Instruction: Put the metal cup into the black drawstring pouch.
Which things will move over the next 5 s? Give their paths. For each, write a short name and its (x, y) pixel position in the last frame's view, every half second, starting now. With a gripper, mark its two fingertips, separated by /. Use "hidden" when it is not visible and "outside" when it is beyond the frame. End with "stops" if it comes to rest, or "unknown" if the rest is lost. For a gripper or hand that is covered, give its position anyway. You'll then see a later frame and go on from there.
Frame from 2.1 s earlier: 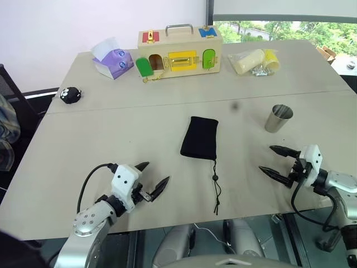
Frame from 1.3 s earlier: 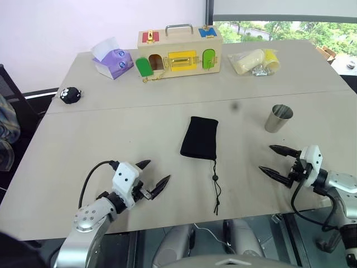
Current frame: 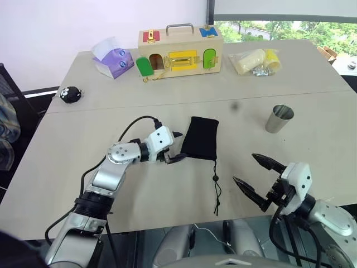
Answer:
metal cup: (278, 118) (278, 118) (281, 119) (283, 121) (286, 122) (270, 117) (236, 118) (214, 121) (209, 117) (202, 117) (197, 119)
black drawstring pouch: (201, 139) (208, 141) (201, 133) (192, 125) (184, 117) (189, 114) (197, 113) (201, 115) (201, 115) (197, 114) (193, 116)
left gripper: (183, 135)/(188, 154) (190, 145)/(191, 147) (185, 134)/(187, 136) (179, 124)/(180, 126) (172, 114)/(173, 116) (177, 112)/(179, 114) (187, 111)/(188, 113) (196, 113)/(197, 114) (202, 113)/(203, 115) (203, 110)/(205, 113) (197, 110)/(199, 112)
right gripper: (252, 154)/(233, 177) (257, 147)/(236, 169) (274, 134)/(257, 151) (282, 128)/(271, 140) (289, 123)/(286, 130) (276, 119)/(272, 125) (241, 124)/(238, 127) (216, 126)/(213, 129) (210, 120)/(207, 123) (210, 115)/(205, 121) (220, 114)/(210, 134)

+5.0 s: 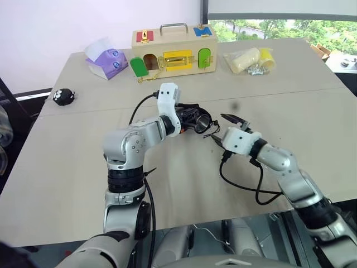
metal cup: (197, 119) (196, 119) (195, 119) (193, 119) (192, 120) (185, 126) (183, 127) (186, 123) (197, 113) (209, 104) (207, 104)
black drawstring pouch: (193, 116) (192, 116) (190, 115) (189, 115) (188, 116) (182, 120) (179, 120) (184, 118) (196, 113) (209, 108) (208, 108)
left gripper: (197, 110)/(199, 112) (195, 110)/(197, 112) (193, 110)/(194, 112) (190, 110)/(191, 112) (189, 111)/(190, 113) (177, 123)/(178, 125) (177, 123)/(178, 125) (180, 114)/(184, 116) (188, 94)/(197, 96) (195, 73)/(210, 76) (199, 72)/(208, 75)
right gripper: (220, 114)/(210, 134) (227, 117)/(218, 131) (227, 122)/(222, 128) (237, 114)/(235, 116) (233, 114)/(229, 116) (222, 114)/(212, 118) (206, 114)/(202, 117) (198, 100)/(196, 102) (197, 65)/(195, 67) (196, 30)/(194, 31) (186, 35)/(185, 36)

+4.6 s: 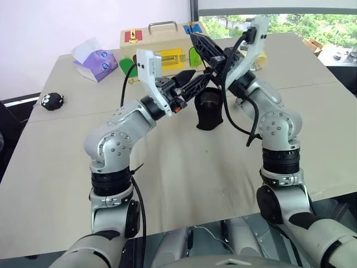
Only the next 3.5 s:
metal cup: (209, 104) (207, 104) (205, 104) (205, 107) (204, 109) (204, 111) hidden hidden
black drawstring pouch: (209, 108) (207, 108) (206, 108) (206, 110) (205, 111) (205, 113) (196, 121) (196, 126)
left gripper: (196, 70)/(211, 74) (199, 73)/(208, 75) (203, 75)/(205, 77) (204, 79)/(206, 81) (204, 77)/(205, 79) (204, 75)/(205, 77) (197, 108)/(201, 113) (181, 118)/(188, 125)
right gripper: (191, 33)/(190, 35) (185, 35)/(183, 37) (178, 37)/(177, 39) (178, 37)/(177, 38) (178, 36)/(176, 38) (178, 36)/(176, 37) outside (243, 62)/(220, 60)

